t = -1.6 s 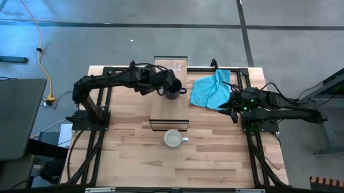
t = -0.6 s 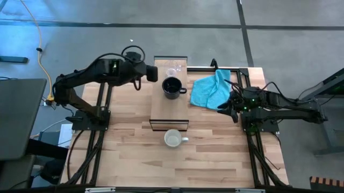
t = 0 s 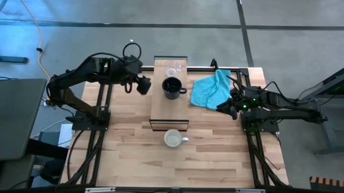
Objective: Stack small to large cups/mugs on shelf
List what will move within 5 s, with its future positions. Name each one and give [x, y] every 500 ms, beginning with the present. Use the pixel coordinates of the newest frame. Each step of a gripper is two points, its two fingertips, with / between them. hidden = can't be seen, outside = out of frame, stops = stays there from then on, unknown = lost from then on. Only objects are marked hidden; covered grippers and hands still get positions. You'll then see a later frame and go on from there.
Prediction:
robot's left gripper: [143, 71]/[150, 78] [146, 99]/[149, 109] [143, 115]/[145, 125] [137, 128]/[138, 139] [127, 119]/[129, 131] [112, 122]/[107, 136] [84, 135]/[69, 145] [78, 137]/[62, 145] [84, 139]/[69, 147] [107, 136]/[93, 144] [126, 124]/[115, 132]
robot's right gripper: [216, 110]/[216, 107] [216, 113]/[216, 111] [212, 131]/[211, 127] [208, 143]/[207, 138] [207, 143]/[206, 138] [204, 143]/[203, 139] [202, 141]/[202, 138] [200, 137]/[199, 134] [197, 131]/[197, 127] stops

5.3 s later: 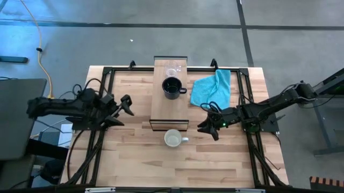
robot's left gripper: [133, 115]/[124, 124] [131, 108]/[125, 116] [133, 109]/[127, 118] [135, 111]/[131, 120] [134, 111]/[129, 120] [136, 108]/[132, 115] [135, 112]/[130, 120] stops
robot's right gripper: [197, 131]/[197, 127] [197, 131]/[197, 127] [197, 129]/[197, 126] [197, 131]/[197, 127] [197, 132]/[197, 128] [197, 133]/[196, 130] [194, 140]/[193, 135] [188, 143]/[188, 138] [186, 143]/[186, 139] [183, 148]/[182, 144] [182, 143]/[182, 140]

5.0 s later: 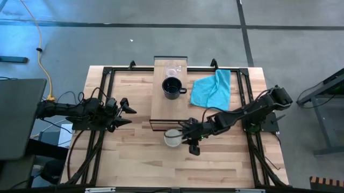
robot's right gripper: [182, 143]/[182, 140] [181, 144]/[181, 141] [181, 143]/[180, 140] [179, 145]/[179, 142] [178, 140]/[177, 136] [179, 135]/[178, 132] [177, 148]/[177, 144] [170, 149]/[171, 146] [176, 147]/[176, 144] [178, 147]/[179, 144] [174, 149]/[175, 145]

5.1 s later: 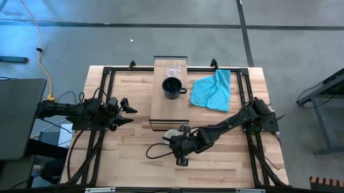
pale green mug with white interior: [174, 138] [174, 138] [174, 138] [174, 138] [174, 138] [175, 139] [177, 142] [178, 144] [180, 146] [184, 144] [188, 141]
robot's right gripper: [174, 149]/[174, 145] [172, 148]/[173, 145] [172, 148]/[173, 144] [173, 149]/[173, 145] [173, 147]/[173, 146] [174, 149]/[174, 149] [175, 153]/[175, 153] [177, 154]/[177, 154] [178, 157]/[178, 157] [180, 153]/[180, 153] [186, 150]/[186, 150]

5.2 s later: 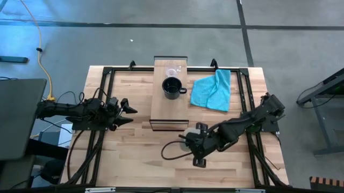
pale green mug with white interior: [190, 139] [190, 131] [190, 122] [190, 111] [188, 103] [185, 100] [182, 103] [180, 106] [175, 105] [172, 107] [172, 107]
robot's right gripper: [189, 147]/[189, 147] [191, 136]/[191, 136] [193, 126]/[193, 126] [194, 117]/[194, 117] [192, 107]/[192, 107] [189, 106]/[189, 106] [183, 107]/[183, 107] [184, 110]/[184, 110] [177, 110]/[177, 110] stops

